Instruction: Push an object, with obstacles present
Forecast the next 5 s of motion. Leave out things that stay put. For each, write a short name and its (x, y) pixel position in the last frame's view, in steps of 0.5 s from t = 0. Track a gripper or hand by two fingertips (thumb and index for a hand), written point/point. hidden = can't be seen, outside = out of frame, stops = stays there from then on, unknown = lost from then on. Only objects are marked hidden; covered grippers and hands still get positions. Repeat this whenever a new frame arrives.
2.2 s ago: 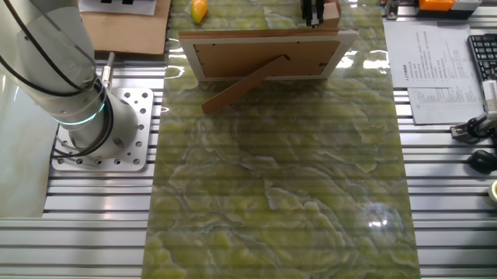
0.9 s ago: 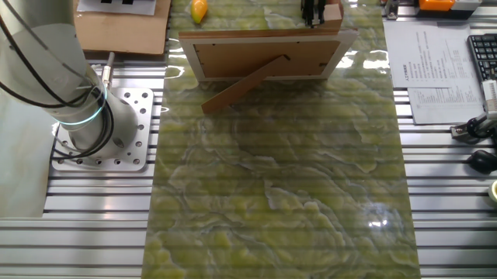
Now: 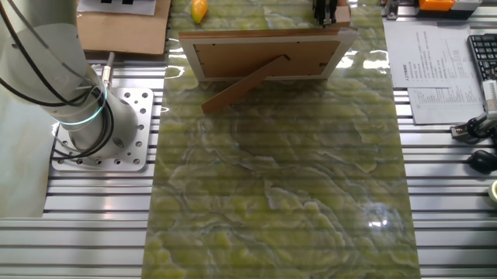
wooden block: (339, 20) (346, 22) (349, 22) (352, 24) (355, 25) (360, 28) (363, 31) (364, 33) (367, 36) (367, 39) (368, 41)
wooden block: (332, 36) (339, 37) (341, 38) (344, 39) (347, 40) (352, 42) (355, 44) (356, 46) (358, 49) (359, 52) (359, 55)
hand on the right: outside outside (328, 19)/(356, 9) (328, 21)/(358, 11) (330, 22)/(360, 12) (334, 24)/(365, 15) (337, 26)/(369, 18) (339, 28)/(372, 21) (341, 31)/(374, 25) (342, 32)/(376, 28) (342, 35)/(381, 39)
gripper: (320, 32)/(320, 32) (326, 31)/(326, 31) (329, 32)/(329, 32) (332, 32)/(332, 32) (337, 34)/(337, 34) (341, 35)/(341, 35) (344, 37)/(344, 37) (345, 40)/(345, 40) stops

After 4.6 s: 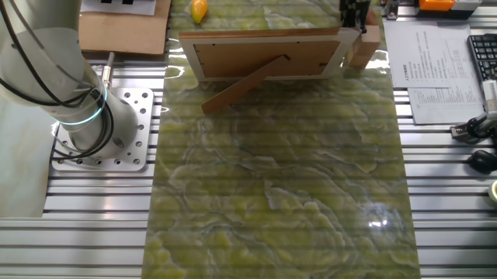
wooden block: (367, 40) (368, 42) (367, 46) (370, 50) (370, 50) (370, 50) (368, 49) stops
wooden block: (359, 53) (360, 56) (359, 60) stops
hand on the right: (342, 33)/(377, 29) (342, 36)/(382, 42) (343, 37)/(384, 47) (345, 39)/(381, 43) (349, 38)/(386, 42) (355, 34)/(380, 42) (370, 40)/(379, 57) (377, 41)/(379, 59) (381, 40)/(380, 58) (378, 42)/(379, 57) (377, 43)/(381, 53)
gripper: (347, 41)/(347, 41) (347, 41)/(347, 41) (346, 41)/(346, 41) (350, 43)/(350, 43) (356, 43)/(356, 43) (358, 38)/(358, 38) (360, 39)/(360, 39) (360, 39)/(360, 39) (360, 39)/(360, 39) (358, 40)/(358, 40) (356, 43)/(356, 43)

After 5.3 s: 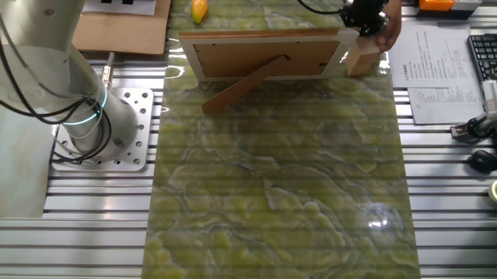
wooden block: (366, 50) (365, 51) (364, 51) (364, 51) (364, 52) (364, 54) (364, 56) (363, 57) (364, 61) (364, 65) (365, 68)
wooden block: (359, 63) (358, 64) (358, 64) (358, 64) (358, 65) (358, 67) (358, 68) (358, 70) (358, 73) (359, 76) (359, 79)
hand on the right: (379, 42)/(380, 53) (378, 42)/(376, 61) (378, 43)/(377, 56) (379, 42)/(377, 55) (379, 41)/(377, 53) (380, 41)/(377, 53) (381, 41)/(377, 53) (381, 40)/(377, 53) (385, 38)/(377, 53) (389, 37)/(376, 53) (392, 35)/(375, 53)
gripper: (355, 44)/(355, 44) (354, 44)/(354, 44) (354, 45)/(354, 45) (353, 45)/(353, 45) (353, 48)/(353, 48) (353, 49)/(353, 49) (354, 54)/(354, 54) (354, 55)/(354, 55) (355, 57)/(355, 57) (356, 62)/(356, 62) (357, 65)/(357, 65)

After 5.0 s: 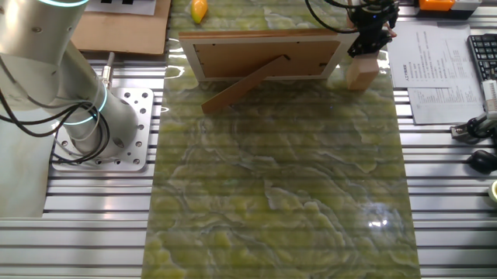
wooden block: (365, 68) (364, 72) (364, 75) (365, 79) (365, 81) (365, 82) (365, 83) (366, 84) (367, 86) stops
wooden block: (359, 79) (358, 82) (358, 85) (358, 89) (358, 91) (358, 91) (359, 93) (359, 94) (360, 96) (360, 98) (361, 100)
hand on the right: (392, 35)/(375, 53) (393, 37)/(373, 56) (394, 39)/(372, 58) (393, 43)/(369, 62) (393, 44)/(368, 65) (390, 52)/(365, 69) (385, 65)/(359, 75) (381, 76)/(355, 80) (382, 74)/(356, 82) (383, 72)/(357, 84) (384, 70)/(358, 86)
gripper: (357, 65)/(357, 65) (357, 68)/(357, 68) (357, 71)/(357, 71) (357, 76)/(357, 76) (357, 77)/(357, 77) (361, 76)/(361, 76) (364, 76)/(364, 76) (368, 79)/(368, 79) (371, 80)/(371, 80) (370, 84)/(370, 84) (370, 86)/(370, 86)

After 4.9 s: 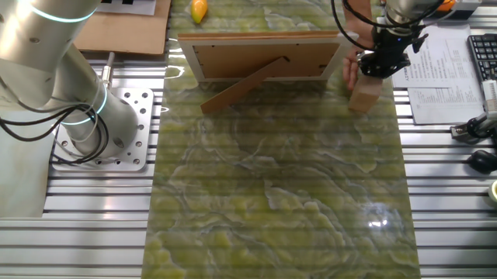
wooden block: (368, 89) (367, 92) (367, 94) (365, 97) (364, 100) (363, 102) (361, 105) (360, 108) stops
wooden block: (361, 100) (361, 102) (360, 105) (360, 109) (358, 111) (357, 113) (355, 116) (354, 119) stops
hand on the right: (384, 70)/(358, 86) (384, 72)/(359, 90) (383, 75)/(358, 93) (381, 78)/(357, 97) (379, 80)/(356, 100) (377, 82)/(353, 102) (374, 84)/(350, 104) (371, 87)/(347, 106) (371, 88)/(347, 104) (371, 89)/(347, 101) (371, 89)/(346, 99)
gripper: (370, 86)/(370, 86) (369, 89)/(369, 89) (367, 91)/(367, 91) (366, 93)/(366, 93) (364, 95)/(364, 95) (362, 97)/(362, 97) (358, 99)/(358, 99) (355, 101)/(355, 101) stops

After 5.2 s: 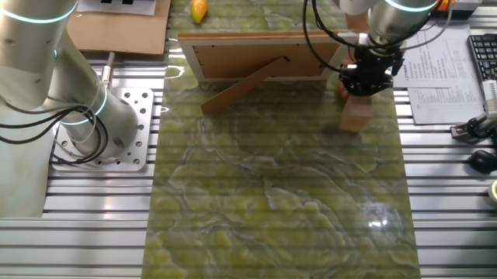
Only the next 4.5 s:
wooden block: (359, 110) (358, 111) (358, 112) (358, 117) (357, 122) (357, 124) stops
wooden block: (353, 121) (353, 121) (352, 122) (351, 126) (350, 130) stops
hand on the right: (371, 89)/(346, 98) (371, 89)/(348, 97) (370, 91)/(347, 98) (372, 96)/(345, 100) (373, 101)/(344, 103) (373, 109)/(341, 109) (372, 119)/(337, 119) (372, 120)/(339, 121) stops
gripper: (354, 101)/(354, 101) (353, 103)/(353, 103) (351, 108)/(351, 108) (352, 112)/(352, 112) (351, 116)/(351, 116) (347, 118)/(347, 118) (348, 117)/(348, 117) (348, 117)/(348, 117) (348, 118)/(348, 118) (352, 119)/(352, 119)

